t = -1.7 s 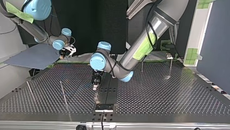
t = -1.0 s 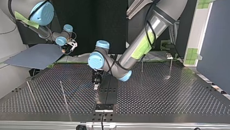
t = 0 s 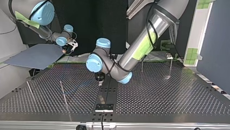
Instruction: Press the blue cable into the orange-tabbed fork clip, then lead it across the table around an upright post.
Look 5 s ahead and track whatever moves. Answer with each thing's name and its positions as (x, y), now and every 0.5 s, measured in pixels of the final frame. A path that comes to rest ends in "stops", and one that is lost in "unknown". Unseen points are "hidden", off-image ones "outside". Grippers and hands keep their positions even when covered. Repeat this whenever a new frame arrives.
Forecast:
blue cable: (92, 82) (91, 80) (89, 79) (88, 78) (86, 78) (86, 78) (86, 78) (87, 78) (87, 79) (88, 79) (89, 79)
robot's left gripper: (100, 82) (96, 77) (92, 75) (82, 78) (75, 81) (76, 81) (81, 82) (82, 82) (81, 80) (84, 84) (89, 85)

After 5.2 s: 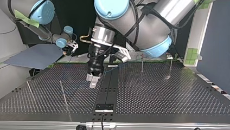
robot's left gripper: (91, 83) (96, 78) (101, 71) (107, 64) (118, 58) (119, 49) (122, 41) (123, 33) (124, 26) stops

